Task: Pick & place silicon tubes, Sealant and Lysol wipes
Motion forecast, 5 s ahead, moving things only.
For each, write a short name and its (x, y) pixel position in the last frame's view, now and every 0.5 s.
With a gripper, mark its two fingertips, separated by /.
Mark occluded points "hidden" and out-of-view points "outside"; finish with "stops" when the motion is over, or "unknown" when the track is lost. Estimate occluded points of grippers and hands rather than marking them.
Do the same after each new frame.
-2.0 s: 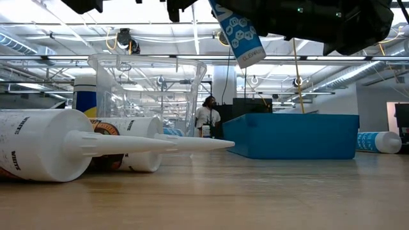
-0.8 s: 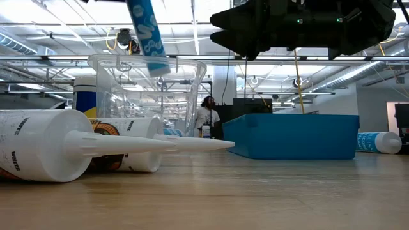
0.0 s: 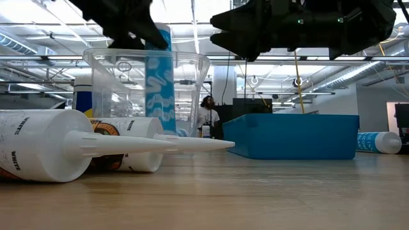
blue and white silicone tube: (160, 82) (174, 93) (174, 120) stops
blue and white silicone tube: (371, 142) (371, 142) (371, 142) (371, 142) (371, 142) (371, 142) (372, 142) (369, 142) (366, 142) (360, 142) (356, 142)
blue plastic bin: (292, 136) (292, 136) (292, 136) (292, 136) (292, 136) (292, 136) (292, 136) (291, 136) (289, 136) (286, 136) (282, 136)
robot's left gripper: (160, 62)/(167, 49) (170, 85)/(179, 73) (171, 81)/(181, 66) (167, 11)/outside (145, 3)/outside (144, 8)/outside (144, 11)/outside stops
robot's right gripper: (210, 22)/(210, 38) (210, 26)/(210, 41) (210, 29)/(210, 43) (240, 71)/(246, 73) (306, 111)/(321, 106) (338, 141)/(354, 133) (337, 156)/(353, 151) (350, 161)/(365, 156) (372, 167)/(386, 159) (371, 169)/(381, 162) (365, 169)/(375, 163)

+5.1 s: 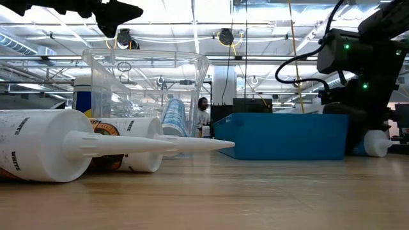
blue and white silicone tube: (355, 142) (351, 142) (330, 128) (303, 109) (306, 109) (310, 109) (309, 101) (297, 86) (274, 68) (259, 52) (257, 40)
robot's right gripper: (365, 170)/(375, 165) (353, 164)/(364, 160) (316, 131)/(328, 129) (304, 116)/(315, 114) (305, 117)/(317, 115) (311, 120)/(323, 118) (312, 110)/(325, 108) (298, 96)/(311, 94) (270, 78)/(277, 78) (264, 69)/(267, 72) (263, 53)/(263, 59)

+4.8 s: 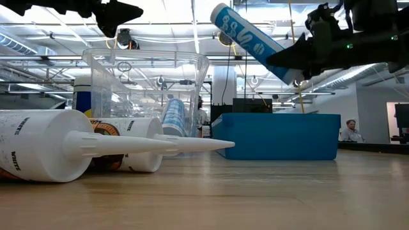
blue and white silicone tube: (257, 44) (257, 34) (268, 26) (335, 16) (334, 14) (292, 18) (275, 21) (273, 18) (251, 13) (230, 15) (226, 18)
robot's left gripper: (144, 12)/outside (144, 12)/outside (144, 12)/outside (144, 12)/outside (144, 12)/outside (144, 12)/outside (144, 12)/outside (145, 7)/outside outside outside outside
robot's right gripper: (263, 59)/(264, 64) (265, 50)/(262, 57) (274, 39)/(265, 51) outside/(299, 18) outside/(313, 3) (281, 21)/(269, 36) (275, 28)/(266, 40) (273, 17)/(265, 31) (234, 10)/(228, 23) (217, 11)/(214, 24) (216, 18)/(213, 30)

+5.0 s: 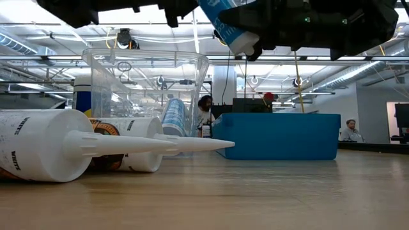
blue and white silicone tube: (226, 18) (222, 19) (149, 19) (134, 42) (142, 70) (150, 87) (161, 95) (148, 112) stops
robot's left gripper: outside outside outside (145, 26)/(153, 15) (160, 65)/(168, 54) (157, 74)/(173, 56) (162, 48)/(171, 30) outside outside (122, 20)/outside (106, 45)/(63, 8)
robot's right gripper: (216, 18)/(213, 30) (216, 22)/(213, 36) (217, 26)/(213, 41) (217, 28)/(213, 42) (217, 33)/(214, 46) (217, 33)/(214, 46) (217, 33)/(214, 47) (217, 40)/(215, 53) (218, 39)/(215, 52) (224, 32)/(218, 47) (224, 35)/(218, 48)

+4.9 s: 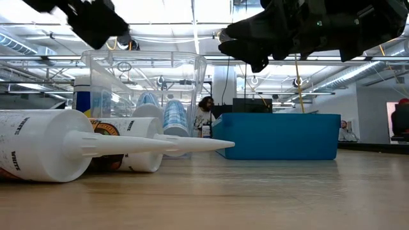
orange and white Gorilla sealant tube: (48, 145) (48, 145) (42, 145) (36, 144) (40, 145) (32, 144) (35, 140) hidden (154, 10) (184, 12) (198, 16)
orange and white Gorilla sealant tube: (105, 144) (105, 144) (103, 144) (101, 144) (102, 144) (93, 143) stops
robot's left gripper: (120, 43)/(87, 10) (30, 104)/outside outside outside outside outside outside outside outside outside outside
robot's right gripper: (224, 34)/(218, 48) (224, 36)/(218, 49) (225, 42)/(219, 54) (225, 44)/(219, 55) (225, 44)/(219, 55) (225, 44)/(219, 55) (225, 44)/(219, 55) (225, 43)/(219, 55) (225, 40)/(218, 51) (223, 59)/(221, 64) (245, 61)/(245, 66)

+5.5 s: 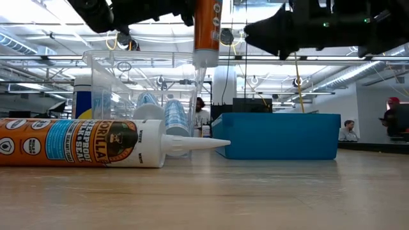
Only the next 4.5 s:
orange and white Gorilla sealant tube: (208, 20) (207, 20) (206, 20) (204, 20) (207, 22) (247, 38) (263, 34) (300, 15) (359, 6) (278, 16)
robot's right gripper: (243, 27)/(244, 36) outside/(217, 18) outside/(205, 11) outside/(200, 7) (203, 11)/(202, 21) (247, 37)/(243, 49) (252, 32)/(249, 44) outside outside outside

